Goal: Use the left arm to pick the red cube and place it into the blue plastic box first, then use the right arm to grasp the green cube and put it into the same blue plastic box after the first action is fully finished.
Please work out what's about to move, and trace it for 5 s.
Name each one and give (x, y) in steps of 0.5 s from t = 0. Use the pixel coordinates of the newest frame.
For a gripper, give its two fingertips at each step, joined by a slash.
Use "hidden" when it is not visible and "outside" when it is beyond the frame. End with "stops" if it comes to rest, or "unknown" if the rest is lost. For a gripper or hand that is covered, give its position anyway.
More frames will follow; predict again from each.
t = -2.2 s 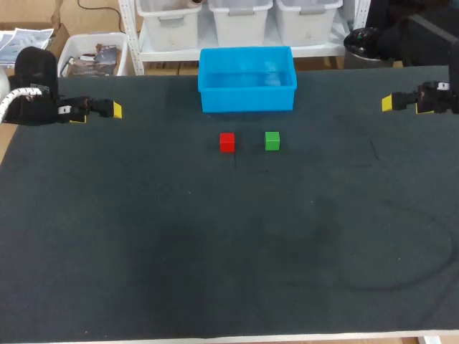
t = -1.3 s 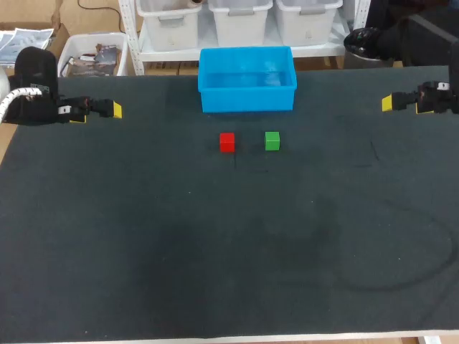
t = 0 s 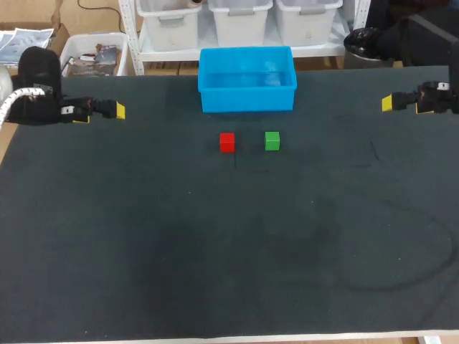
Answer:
robot's left gripper: (87, 118)/(121, 115) (110, 119)/(146, 115) (130, 113)/(170, 110) (129, 112)/(171, 110) (138, 114)/(181, 112) (161, 107)/(206, 107) (180, 116)/(224, 116) (184, 117)/(228, 117) (185, 116)/(229, 117) (190, 118)/(233, 116) (196, 119)/(238, 117)

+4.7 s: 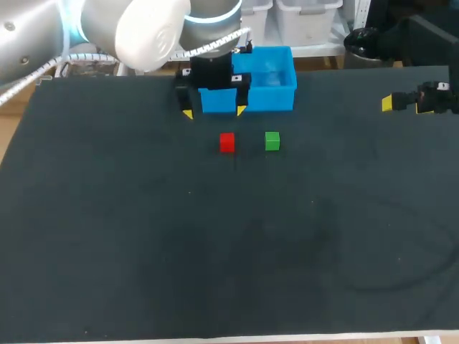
red cube: (227, 143) (227, 143) (227, 143) (227, 143) (227, 143) (227, 143) (227, 143) (225, 133) (232, 109) (240, 87) (238, 70)
robot's left gripper: (191, 115)/(233, 113) (203, 124)/(244, 122) (205, 133)/(245, 131) (205, 144)/(244, 140) (205, 143)/(243, 141) (206, 142)/(242, 141) (217, 146)/(230, 146) (216, 137)/(230, 136) (222, 114)/(236, 112) (232, 93)/(245, 90) (230, 76)/(243, 72)

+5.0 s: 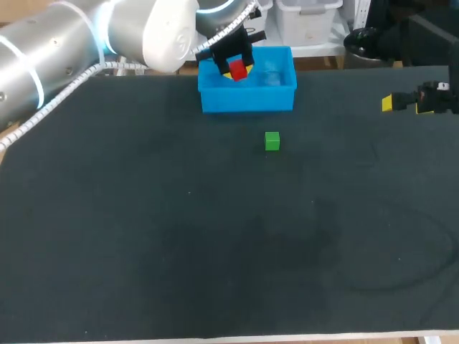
red cube: (238, 70) (235, 63) (234, 59) (235, 68) hidden hidden hidden hidden hidden hidden hidden
robot's left gripper: (230, 76)/(243, 72) (226, 63)/(238, 58) (226, 66)/(238, 61) (227, 70)/(241, 64) (218, 72)/(252, 58) (217, 65)/(254, 58) (205, 73)/(242, 73) (192, 90)/(228, 96) (180, 101)/(212, 116) (167, 106)/(191, 127) (165, 109)/(182, 133)

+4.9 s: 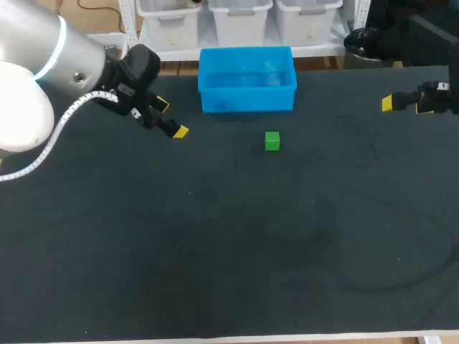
robot's right gripper: (386, 108)/(419, 109) (386, 107)/(419, 109) (378, 109)/(410, 110) (356, 99)/(388, 100) (335, 88)/(366, 89) (315, 79)/(348, 80) (302, 76)/(335, 76) (304, 77)/(337, 77) (305, 76)/(341, 75) (271, 75)/(311, 74) (263, 82)/(305, 78)

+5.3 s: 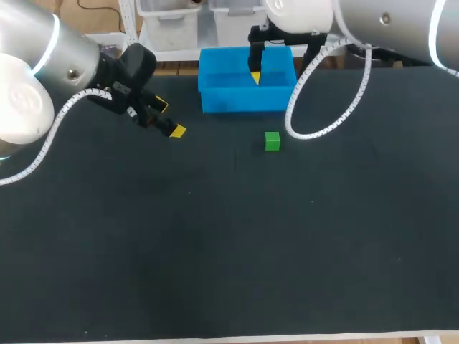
robot's right gripper: (261, 83)/(303, 79) (257, 86)/(300, 83) (256, 86)/(299, 82) (257, 91)/(300, 86) (253, 98)/(295, 94) (251, 110)/(293, 107) (254, 123)/(294, 120) (260, 131)/(299, 128) (257, 138)/(295, 134) (254, 140)/(292, 136) (253, 142)/(291, 140)

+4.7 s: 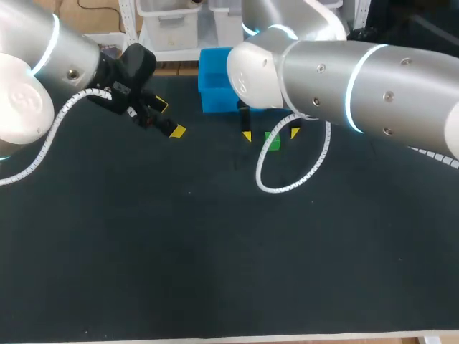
green cube: (273, 141) (273, 141) (271, 141) (271, 139) (274, 127) (273, 108) (276, 94) (278, 80) (279, 69) (277, 61) (277, 56)
robot's right gripper: (254, 140)/(291, 137) (253, 143)/(291, 141) (253, 146)/(289, 145) (265, 145)/(278, 144) (270, 133)/(284, 133) (268, 113)/(282, 113) (270, 99)/(284, 98) (272, 83)/(286, 81) (272, 74)/(286, 71) (268, 66)/(282, 63) (270, 61)/(282, 59)

